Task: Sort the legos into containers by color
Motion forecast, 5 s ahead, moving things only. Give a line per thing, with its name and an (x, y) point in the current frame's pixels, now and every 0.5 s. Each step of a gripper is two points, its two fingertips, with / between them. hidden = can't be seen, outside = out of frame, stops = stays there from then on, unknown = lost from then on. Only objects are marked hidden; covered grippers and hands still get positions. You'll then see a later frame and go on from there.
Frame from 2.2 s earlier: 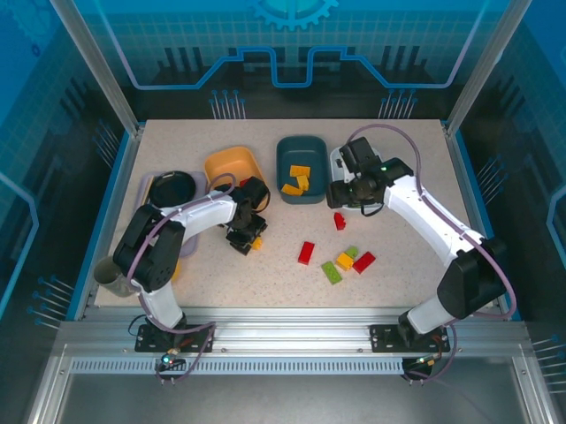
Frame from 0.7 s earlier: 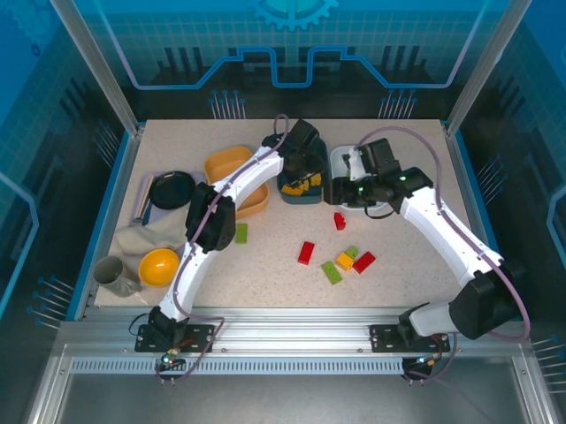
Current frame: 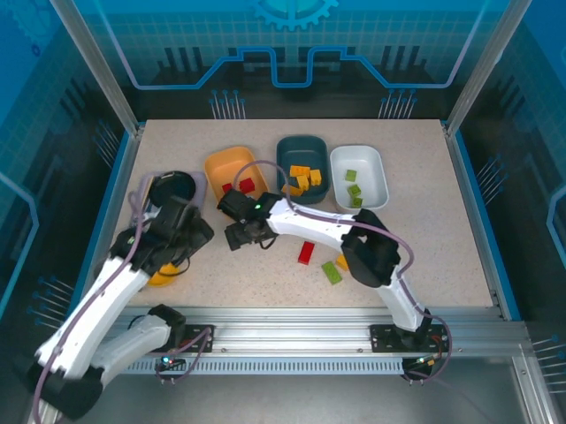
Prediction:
long red lego brick: (306, 253) (306, 253) (306, 253) (306, 253) (306, 253) (305, 252) (304, 252) (303, 252) (281, 220) (245, 176) (233, 167)
robot's left gripper: (185, 248)/(204, 232) (168, 261)/(188, 245) (168, 262)/(187, 248) (196, 247)/(215, 235) (250, 224)/(269, 214) (284, 215)/(304, 208) (296, 238)/(318, 237) (296, 256)/(309, 258) (287, 235)/(296, 236) (228, 172)/(237, 168) (230, 174)/(244, 164)
robot's right gripper: (238, 241)/(264, 232) (233, 241)/(255, 235) (239, 238)/(248, 236) (275, 225)/(284, 225) (350, 181)/(358, 183) (360, 180)/(374, 183) (348, 170)/(373, 174) (352, 220)/(371, 223) (332, 221)/(347, 223) (321, 215)/(334, 216) (330, 219)/(347, 220)

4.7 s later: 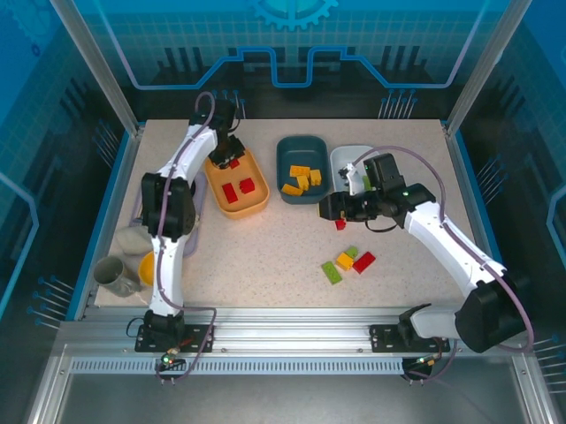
small green lego brick: (352, 253) (352, 253) (352, 253) (352, 253) (352, 253) (353, 251) (357, 232) (363, 177) (359, 178) (360, 183) hidden
robot's left gripper: (227, 164)/(236, 159) (230, 174)/(246, 163) (250, 195)/(271, 185) (255, 235)/(277, 227) (260, 233)/(282, 226) (261, 232)/(283, 224) (265, 228)/(286, 221) (284, 211)/(306, 203) (292, 220)/(312, 212) (309, 217)/(329, 212) (350, 246)/(370, 257)
robot's right gripper: (318, 211)/(332, 212) (339, 226)/(356, 226) (343, 235)/(360, 233) (347, 251)/(364, 251) (345, 245)/(359, 252) (347, 252)/(357, 258) (353, 233)/(360, 237) (360, 179)/(366, 180) (358, 174)/(364, 175) (355, 173)/(372, 176) (391, 212)/(417, 223)

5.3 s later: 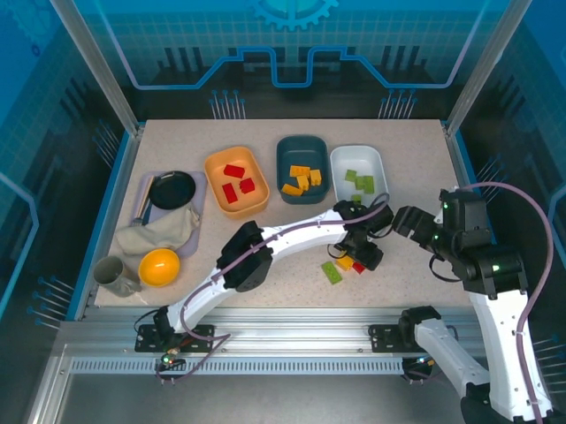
long red lego brick: (363, 262) hidden hidden (272, 178) (249, 191) (249, 196) (249, 199) (249, 199) (249, 199) hidden hidden
robot's left gripper: (349, 252)/(369, 264) (351, 258)/(366, 270) (351, 254)/(358, 260) (272, 177)/(282, 175) (246, 194)/(255, 190) (246, 205)/(257, 199) (239, 189)/(260, 178) (239, 203)/(260, 191) (234, 236)/(256, 225) (252, 233)/(274, 226) (253, 233)/(276, 227)
robot's right gripper: (401, 217)/(430, 231) (400, 209)/(427, 222) (397, 210)/(424, 222) (354, 196)/(377, 203) (312, 197)/(333, 201) (312, 201)/(333, 205) (328, 222)/(349, 221) (336, 237)/(357, 234) (335, 251)/(359, 248) (336, 257)/(359, 269) (337, 261)/(355, 273)

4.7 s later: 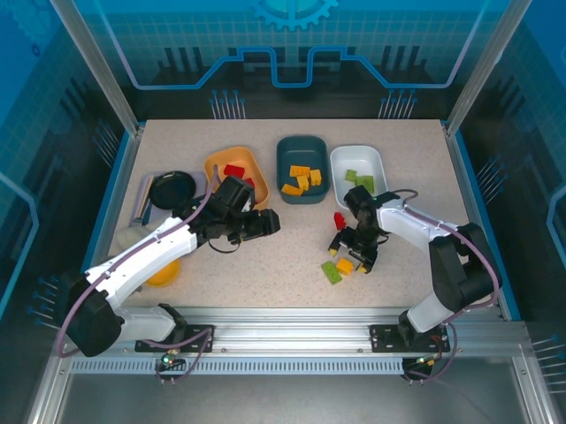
yellow lego brick: (345, 266) (347, 268) (329, 229) (312, 191) (298, 159) stops
robot's left gripper: (253, 233)/(276, 227) (254, 233)/(276, 226) (248, 211)/(269, 200) (239, 184)/(256, 168) (241, 189)/(258, 173) (287, 212)/(306, 202) (330, 229)/(349, 225) (330, 224)/(342, 222) (321, 225)/(328, 224) (265, 190)/(272, 187) (227, 168)/(232, 165)
robot's right gripper: (335, 256)/(356, 269) (340, 264)/(352, 273) (330, 208)/(342, 214) (293, 151)/(304, 153) (290, 154)/(305, 157) (317, 163)/(334, 166) (363, 213)/(381, 217) (369, 226)/(387, 230) (369, 229)/(388, 233) (336, 222)/(354, 220) (309, 209)/(326, 206)

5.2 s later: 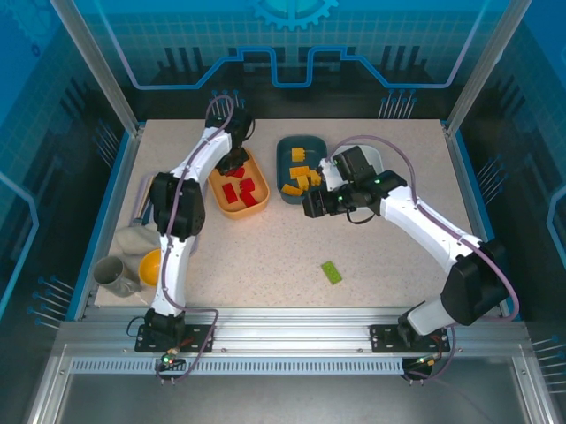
long green lego brick: (332, 272) (332, 272) (332, 272) (332, 272) (332, 269) (334, 260) (341, 190) (341, 168) stops
robot's left gripper: (224, 171)/(229, 168) (217, 175)/(225, 172) (221, 171)/(239, 164) (255, 214)/(277, 206) (249, 232)/(271, 222) (251, 234)/(271, 222) (273, 201)/(293, 190) (282, 190)/(302, 179) (254, 193)/(281, 179) (176, 217)/(208, 202) (161, 235)/(193, 228)
robot's right gripper: (306, 209)/(322, 205) (308, 208)/(324, 205) (317, 223)/(335, 219) (325, 276)/(344, 267) (329, 276)/(341, 270) (330, 262)/(339, 259) (344, 164)/(351, 165) (335, 166)/(347, 170) (350, 158)/(380, 164) (374, 201)/(408, 205) (373, 224)/(405, 222)

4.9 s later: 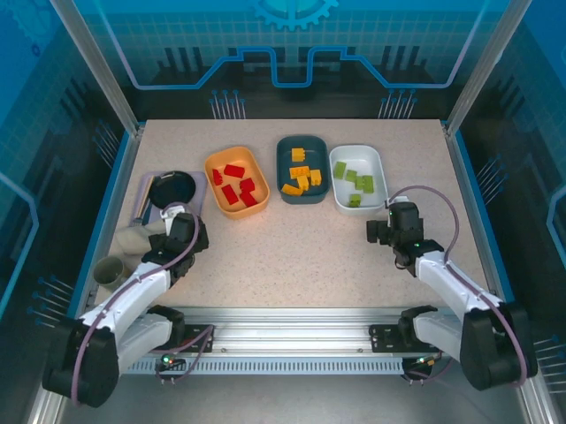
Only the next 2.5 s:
robot's left gripper: (161, 237)/(194, 230) (162, 215)/(191, 207) (167, 207)/(197, 201) (166, 202)/(195, 197) (182, 204)/(211, 202) (179, 202)/(208, 199)
robot's right gripper: (375, 225)/(407, 224) (368, 203)/(398, 201) (367, 203)/(397, 200) stops

